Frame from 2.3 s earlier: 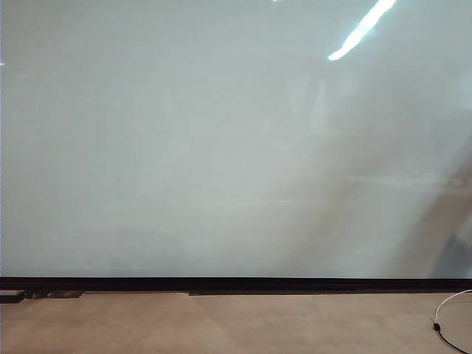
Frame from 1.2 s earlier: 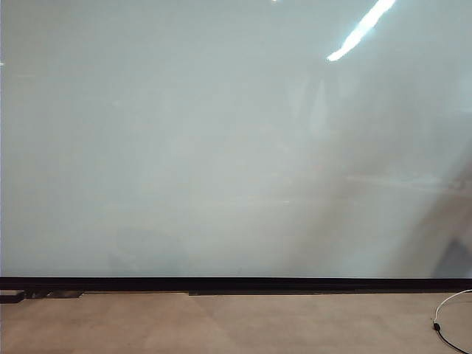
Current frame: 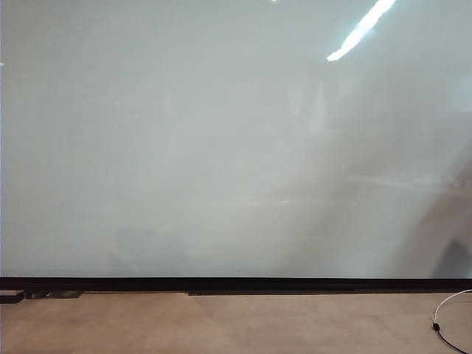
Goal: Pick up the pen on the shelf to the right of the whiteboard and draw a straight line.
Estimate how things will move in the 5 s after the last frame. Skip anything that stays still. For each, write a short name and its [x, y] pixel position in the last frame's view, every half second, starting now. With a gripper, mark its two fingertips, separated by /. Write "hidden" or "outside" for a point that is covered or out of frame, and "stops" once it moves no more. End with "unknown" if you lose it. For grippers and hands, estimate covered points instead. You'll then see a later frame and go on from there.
white marker pen: hidden hidden hidden hidden [344, 113] [222, 138] [243, 135] [233, 135] [240, 140] [249, 148] [255, 154]
robot's right gripper: outside outside outside outside [373, 80]/[379, 79] [228, 128]/[232, 128] [263, 125]/[266, 125] [250, 135]/[253, 136] [257, 130]/[260, 131] [264, 139]/[268, 139] [272, 148]/[276, 148]

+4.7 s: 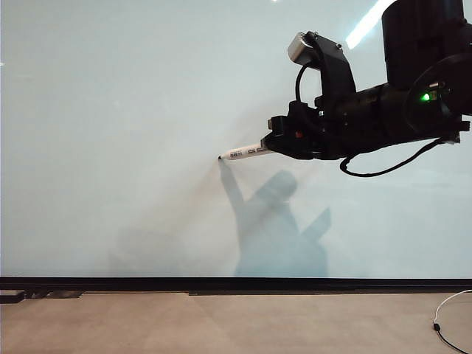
white marker pen: [253, 150] [257, 155] [259, 157] [300, 154] [350, 151] [411, 135] [454, 123] hidden hidden hidden hidden
robot's right gripper: [269, 142]/[273, 142] [277, 148]/[280, 148] [279, 149]/[282, 148] [315, 143]/[318, 143] [363, 135]/[366, 135] [380, 134]/[384, 133] outside outside outside outside outside

